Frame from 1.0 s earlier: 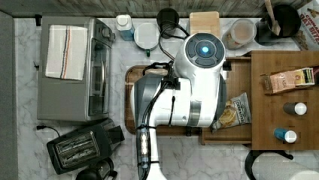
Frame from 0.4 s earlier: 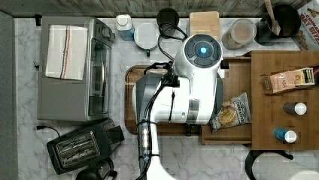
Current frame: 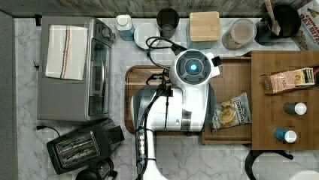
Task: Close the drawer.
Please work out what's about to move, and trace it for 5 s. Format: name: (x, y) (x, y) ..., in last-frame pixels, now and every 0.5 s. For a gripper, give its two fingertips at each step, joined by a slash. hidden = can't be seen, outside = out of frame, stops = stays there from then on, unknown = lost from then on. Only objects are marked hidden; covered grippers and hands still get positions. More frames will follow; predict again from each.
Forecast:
wooden drawer with black handle: (227, 100) (227, 100) (227, 100) (227, 100) (227, 100) (229, 100) (238, 100) (258, 100) (272, 100) stops
bag of potato chips: (229, 113) (229, 113) (229, 113) (229, 113) (229, 113) (231, 113) (240, 113) hidden hidden hidden hidden
gripper: (182, 81)/(178, 79) (174, 90)/(170, 90) (169, 90)/(165, 90) (170, 99)/(166, 99) (173, 101)/(169, 101) (185, 99)/(181, 99) (195, 100)/(191, 101) (216, 98)/(213, 99) (233, 97)/(229, 98) stops

